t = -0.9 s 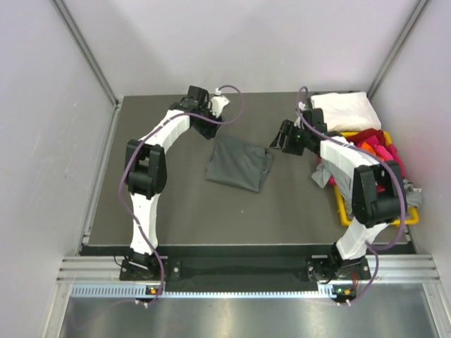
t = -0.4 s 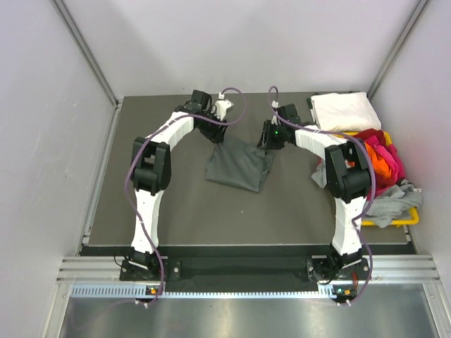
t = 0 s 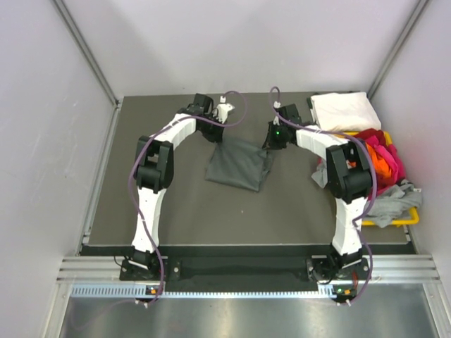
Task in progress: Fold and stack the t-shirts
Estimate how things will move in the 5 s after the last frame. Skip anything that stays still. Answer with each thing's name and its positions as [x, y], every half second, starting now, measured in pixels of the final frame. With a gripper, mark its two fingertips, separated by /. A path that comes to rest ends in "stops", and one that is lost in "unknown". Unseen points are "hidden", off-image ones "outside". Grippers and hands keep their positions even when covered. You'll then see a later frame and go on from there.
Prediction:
dark gray folded t-shirt: [239, 163] [240, 165] [240, 166] [240, 165] [240, 165] [253, 149] [284, 125] [302, 115] [322, 108] [333, 103] [343, 100]
robot's left gripper: [222, 142]/[222, 142] [229, 138]/[229, 138] [224, 135]/[230, 140] [210, 131]/[224, 143] [199, 140]/[214, 153] [188, 135]/[204, 150] [179, 137]/[195, 153] [178, 137]/[194, 152] stops
robot's right gripper: [263, 148]/[264, 148] [270, 147]/[270, 147] [271, 145]/[279, 147] [260, 162]/[276, 167] [260, 167]/[263, 169] [271, 142]/[271, 142] [300, 116]/[301, 116] [319, 103]/[319, 103] [340, 94]/[341, 94] [350, 90]/[351, 89] [363, 83]/[364, 83]

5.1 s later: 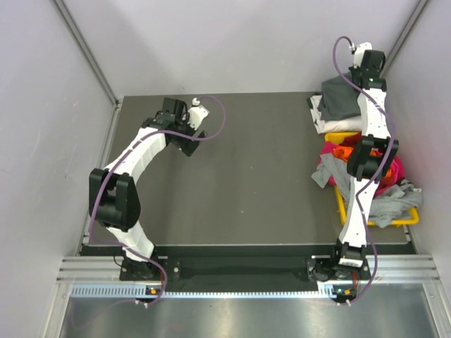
dark gray folded t-shirt: [345, 99] [347, 105] [347, 106] [347, 107] stops
robot's left gripper: [177, 136]/[193, 150] [180, 140]/[196, 154] [180, 144]/[195, 159] [181, 145]/[196, 159] [182, 145]/[196, 160] [182, 144]/[197, 160] [182, 146]/[196, 161] [179, 154]/[194, 168] [169, 170]/[186, 183] [159, 185]/[179, 194] [157, 186]/[177, 194]
robot's right gripper: [363, 83]/[363, 83] [358, 90]/[383, 85] [320, 98]/[335, 92] [328, 110]/[330, 110] [329, 118]/[329, 118] [328, 118]/[329, 118] [324, 126]/[328, 125] [309, 121]/[329, 118] [312, 150]/[336, 153] [313, 172]/[337, 176] [314, 174]/[338, 178]

